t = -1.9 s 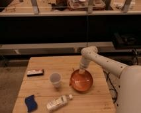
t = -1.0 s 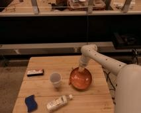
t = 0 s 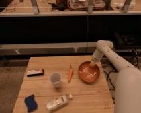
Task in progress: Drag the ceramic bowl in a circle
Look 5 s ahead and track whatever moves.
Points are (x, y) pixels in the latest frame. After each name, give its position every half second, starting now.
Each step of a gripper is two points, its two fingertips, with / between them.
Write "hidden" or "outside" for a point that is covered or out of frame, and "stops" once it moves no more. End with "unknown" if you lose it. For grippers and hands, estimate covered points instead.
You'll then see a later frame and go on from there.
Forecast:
brown ceramic bowl: (89, 72) (89, 73) (89, 74) (89, 76) (90, 77) (90, 78) (88, 77) (86, 76) (89, 75) (93, 75) (97, 74)
robot's right gripper: (90, 65)/(91, 64) (99, 71)/(99, 71) (98, 77)/(98, 75) (94, 73)/(95, 72) (92, 73)/(93, 72) (90, 69)/(90, 68) (87, 70)/(87, 66) (85, 67)/(85, 66) (88, 63)/(88, 62) (98, 62)/(98, 62) (100, 66)/(100, 66)

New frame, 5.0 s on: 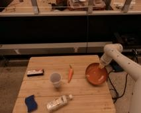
brown ceramic bowl: (97, 74) (96, 75) (95, 76) (94, 77) (93, 78) (92, 79) (91, 80) (88, 79) (86, 79) (84, 79) (82, 79)
robot's right gripper: (100, 66)/(100, 66) (103, 71)/(104, 70) (105, 75)/(106, 74) (104, 78)/(105, 78) (98, 73)/(99, 73) (95, 72)/(95, 71) (92, 70)/(92, 70) (88, 67)/(88, 66) (85, 67)/(86, 66) (83, 67)/(84, 66) (82, 67)/(82, 66)

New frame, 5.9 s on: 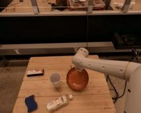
brown ceramic bowl: (78, 79) (77, 79) (77, 80) (76, 83) (80, 84) (85, 86) (92, 87) (98, 85) (92, 78) (86, 73) (77, 79)
robot's right gripper: (78, 68)/(78, 67) (79, 69)/(79, 68) (79, 70)/(79, 69) (77, 72)/(77, 71) (82, 74)/(83, 73) (91, 78)/(92, 77) (101, 80)/(101, 79) (108, 79)/(108, 78) (102, 68)/(103, 68) (89, 65)/(90, 64) (79, 70)/(80, 69)

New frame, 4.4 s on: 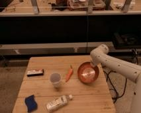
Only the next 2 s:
brown ceramic bowl: (88, 73) (78, 78) (78, 87) (88, 91) (98, 89)
robot's right gripper: (93, 64)/(94, 64) (80, 68)/(80, 68) (80, 77)/(81, 76) (94, 82)/(94, 82) (105, 78)/(105, 78)

